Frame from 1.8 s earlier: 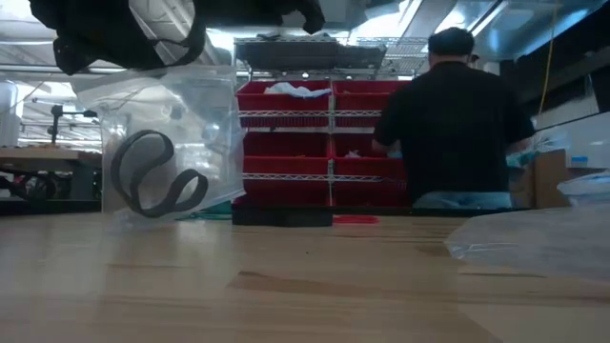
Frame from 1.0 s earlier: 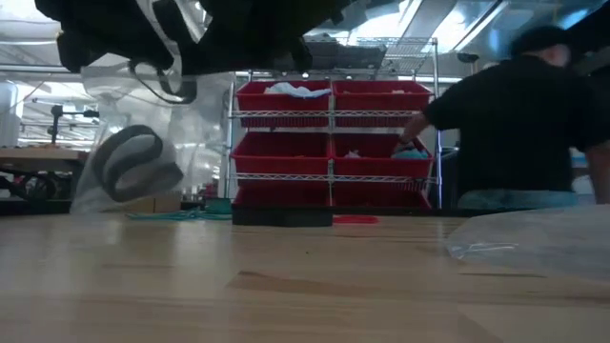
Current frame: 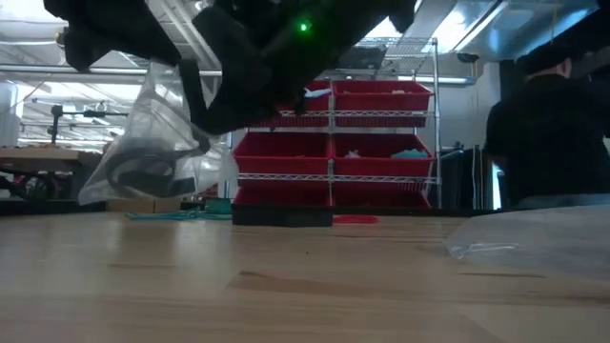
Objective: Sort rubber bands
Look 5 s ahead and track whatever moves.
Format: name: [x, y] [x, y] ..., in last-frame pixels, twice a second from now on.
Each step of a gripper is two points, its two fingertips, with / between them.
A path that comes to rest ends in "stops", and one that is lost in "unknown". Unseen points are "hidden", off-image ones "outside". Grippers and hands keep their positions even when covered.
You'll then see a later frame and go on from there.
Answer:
clear zip bag: [160, 141] [160, 139] [158, 142] [171, 139] [172, 140] [160, 138] [147, 128] [141, 148] [147, 152] [127, 152] [119, 152]
black rubber band: [150, 172] [149, 165] [145, 168] [161, 169] [162, 171] [148, 172] [131, 163] [121, 186] [127, 187] [102, 187] [93, 188]
black rubber band: [191, 116] [187, 111] [174, 127] [176, 127] [173, 131] [170, 132] [155, 129] [137, 159] [134, 166] [113, 165] [105, 165]
robot's left gripper: [181, 61]/[181, 61] [186, 67]/[186, 67] [183, 69]/[183, 69] [183, 64]/[183, 64] [180, 67]/[180, 67] [171, 73]/[171, 73] [161, 56]/[161, 56] [159, 85]/[159, 85] [153, 92]/[153, 92] [134, 87]/[134, 87] [132, 87]/[132, 87]
robot's right gripper: [200, 133]/[200, 133] [195, 129]/[197, 130] [166, 101]/[193, 121] [175, 62]/[199, 80] [188, 46]/[210, 61] [197, 31]/[217, 50] [279, 121]/[284, 122] [249, 107]/[253, 114] [277, 158]/[279, 157] [269, 166]/[277, 179] [261, 167]/[269, 181]

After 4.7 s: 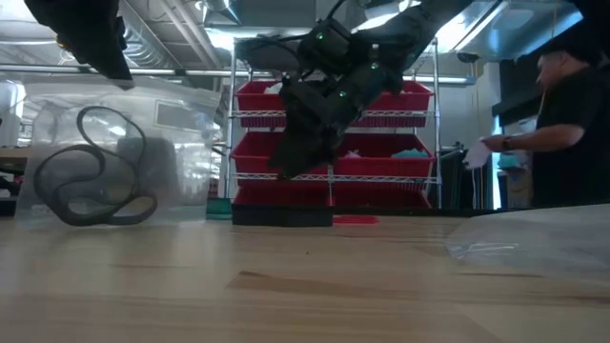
robot's right gripper: [267, 167]/[278, 180] [267, 189]/[276, 195] [273, 220]/[280, 223] [273, 216]/[273, 227] [272, 233]/[269, 228] [269, 234]/[268, 230] [269, 221]/[271, 230] [275, 215]/[276, 229] [276, 199]/[278, 202] [262, 203]/[270, 198] [268, 231]/[278, 216]

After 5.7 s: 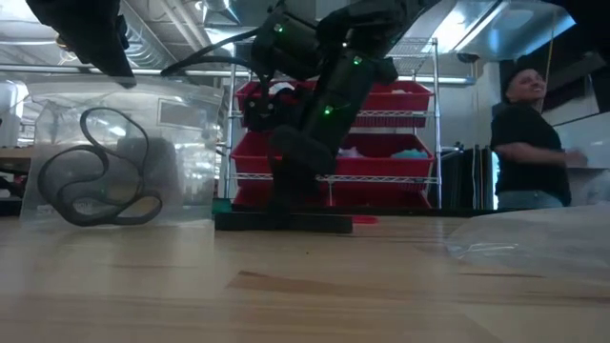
clear zip bag: [121, 152] [122, 152] [131, 153] [165, 147] [187, 138] [186, 136] [182, 137] [180, 137] [181, 143] [184, 154] [188, 154]
black rubber band: [96, 188] [98, 187] [110, 188] [149, 180] [173, 171] [173, 169] [168, 168] [167, 167] [169, 172] [173, 178] [177, 177]
black rubber band: [108, 165] [109, 164] [121, 167] [160, 160] [182, 150] [183, 147] [181, 147] [181, 147] [181, 157] [185, 164] [190, 160]
wide black rubber band: [283, 222] [286, 213] [297, 160] [292, 52] [261, 1] [237, 23] [221, 61] [213, 97] [218, 123] [228, 128] [242, 135]
robot's left gripper: [133, 85]/[133, 85] [135, 85]/[135, 85] [143, 86]/[143, 86] [172, 86]/[172, 86] [188, 68]/[188, 68] [186, 61]/[186, 61] [186, 59]/[186, 59] [192, 63]/[192, 63] [189, 95]/[189, 95] [212, 90]/[212, 90] [208, 101]/[208, 101]
robot's right gripper: [270, 239]/[276, 232] [273, 233]/[273, 232] [283, 161]/[283, 161] outside outside outside [169, 9]/[169, 9] [190, 98]/[190, 98] [201, 111]/[201, 111] [211, 121]/[213, 125] [197, 104]/[213, 126]

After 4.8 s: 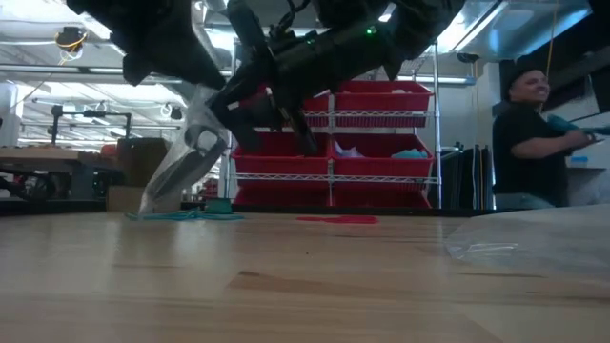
clear zip bag: [189, 152] [187, 157] [184, 162] [182, 165] [181, 165] [180, 165] [178, 166] [176, 168] [177, 152] [212, 120] [226, 109]
black rubber band: [178, 174] [174, 181] [170, 188] [167, 191] [166, 191] [164, 191] [161, 192] [158, 192] [162, 191] [200, 154] [217, 144]
black rubber band: [193, 156] [185, 166] [177, 176] [171, 182] [170, 183] [168, 183] [164, 184] [160, 186] [165, 169] [200, 132] [216, 121]
wide black rubber band: [234, 119] [255, 159] [277, 199] [290, 223] [290, 223] [290, 221] [291, 221] [292, 221] [288, 65] [270, 4] [252, 4]
robot's left gripper: [222, 86]/[222, 86] [195, 114]/[195, 114] [190, 119]/[190, 119] [188, 120]/[188, 120] [186, 122]/[186, 122] [185, 122]/[185, 122] [184, 123]/[184, 123] [178, 125]/[178, 125] [183, 92]/[183, 92] [207, 52]/[207, 52] [215, 41]/[215, 41]
robot's right gripper: [206, 112]/[213, 123] [193, 103]/[213, 130] [191, 93]/[204, 123] [265, 163]/[269, 178] [279, 204]/[285, 200] [286, 225]/[300, 198] [281, 235]/[290, 226] [282, 230]/[282, 230] [263, 62]/[263, 62] outside outside

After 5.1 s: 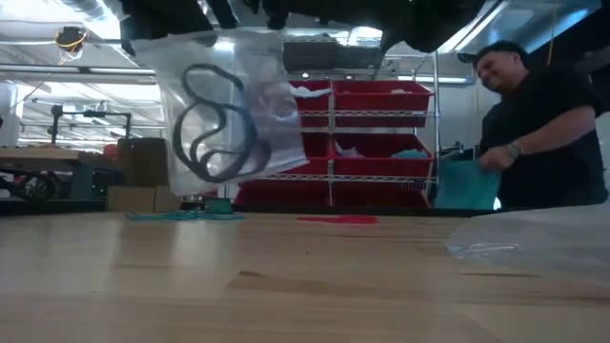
clear zip bag: [227, 108] [215, 110] [202, 112] [193, 115] [189, 136] [188, 143] [196, 146] [203, 161] [197, 163] stops
black rubber band: [218, 144] [205, 145] [191, 147] [183, 149] [183, 164] [182, 168] [188, 172] [192, 189] [184, 194] stops
black rubber band: [217, 121] [206, 125] [196, 129] [187, 133] [190, 147] [193, 151] [200, 159] [197, 176] [183, 179] stops
wide black rubber band: [248, 5] [242, 43] [236, 81] [230, 110] [230, 111] [234, 109] [251, 157] [314, 227] [359, 230] stops
robot's left gripper: [214, 40]/[214, 40] [211, 42]/[211, 42] [199, 60]/[199, 60] [206, 54]/[206, 54] [208, 79]/[208, 79] [228, 71]/[228, 71] [210, 101]/[210, 101] [207, 106]/[207, 106] [202, 111]/[202, 111] stops
robot's right gripper: outside [183, 16]/[183, 16] [196, 62]/[196, 62] [205, 99]/[205, 99] [213, 103]/[213, 103] [213, 106]/[215, 110] [206, 101]/[220, 121] [203, 107]/[223, 128] [277, 120]/[285, 135] [312, 165]/[320, 185] [345, 227]/[350, 207]

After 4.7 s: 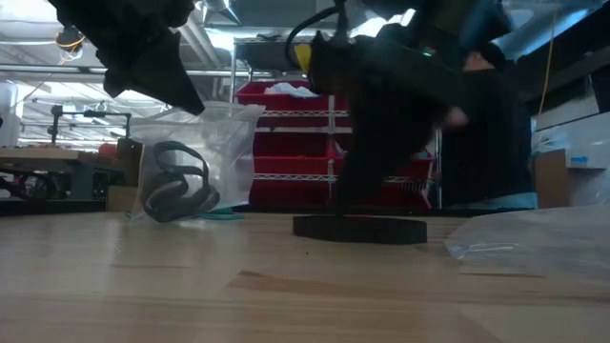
clear zip bag: [194, 162] [194, 162] [194, 162] [194, 162] [193, 157] [193, 141] [195, 119] [198, 98] [184, 96] [175, 104] [179, 122]
black rubber band: [180, 194] [179, 194] [179, 194] [179, 194] [178, 193] [180, 178] [184, 155] [189, 132] [172, 126] [162, 132] [169, 149]
black rubber band: [180, 180] [179, 179] [179, 179] [179, 179] [177, 176] [179, 160] [182, 136] [186, 112] [178, 107] [173, 113] [178, 130]
wide black rubber band: [359, 230] [360, 229] [366, 227] [365, 226] [332, 164] [290, 98] [251, 58] [213, 18] [202, 49] [205, 83] [216, 97]
robot's left gripper: [202, 111]/[202, 111] [202, 111]/[202, 111] [201, 111]/[201, 111] [201, 111]/[201, 111] [201, 109]/[201, 109] [195, 73]/[195, 73] [194, 56]/[194, 56] [198, 30]/[198, 30] [194, 27]/[194, 27] [189, 36]/[189, 36] [202, 58]/[202, 58]
robot's right gripper: [331, 214]/[335, 216] [355, 239]/[354, 219] [358, 234]/[362, 211] [353, 251]/[356, 245] [336, 203]/[336, 203] outside outside outside [177, 27]/[177, 27] [198, 79]/[198, 79] [206, 91]/[207, 92]

